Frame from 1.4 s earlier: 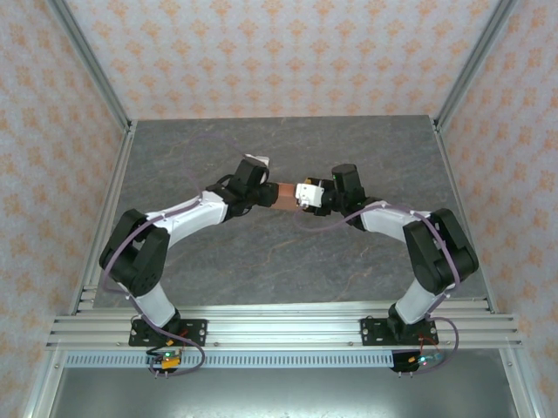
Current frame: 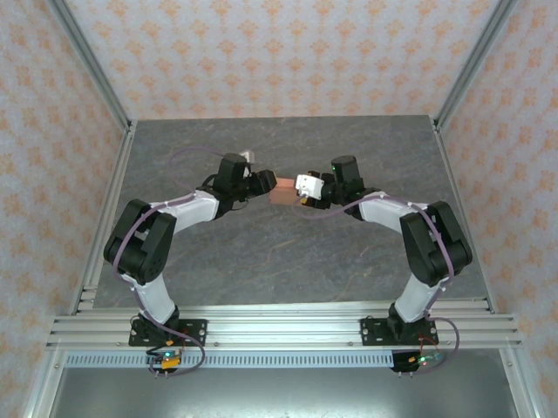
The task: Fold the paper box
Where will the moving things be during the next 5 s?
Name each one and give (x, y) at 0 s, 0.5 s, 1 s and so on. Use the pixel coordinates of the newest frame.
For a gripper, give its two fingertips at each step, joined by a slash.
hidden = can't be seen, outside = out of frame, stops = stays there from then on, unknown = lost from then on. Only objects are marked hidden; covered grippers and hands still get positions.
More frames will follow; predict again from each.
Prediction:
salmon cardboard box: (292, 192) (293, 193) (294, 193) (294, 193) (294, 194) (292, 199) (286, 212) (278, 221) stops
robot's left gripper: (262, 184)/(274, 180) (262, 183)/(274, 179) (263, 182)/(275, 179) (263, 182)/(276, 178) (263, 182)/(275, 179) (262, 185)/(275, 182) (241, 193)/(258, 188) (189, 193)/(220, 184) (166, 196)/(200, 191) (164, 201)/(196, 198) (171, 197)/(201, 196)
robot's right gripper: (302, 197)/(305, 181) (309, 197)/(314, 178) (309, 202)/(312, 186) (311, 206)/(315, 190) (314, 199)/(322, 177) (308, 207)/(311, 188) (308, 223)/(309, 204) (306, 224)/(316, 195) (350, 179)/(384, 170) (380, 199)/(411, 207) (386, 191)/(415, 201)

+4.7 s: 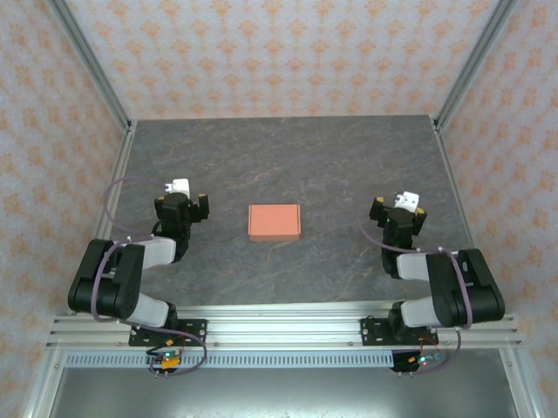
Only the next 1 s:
robot's right gripper: (384, 199)/(414, 208) (386, 187)/(415, 197) (385, 189)/(414, 199)

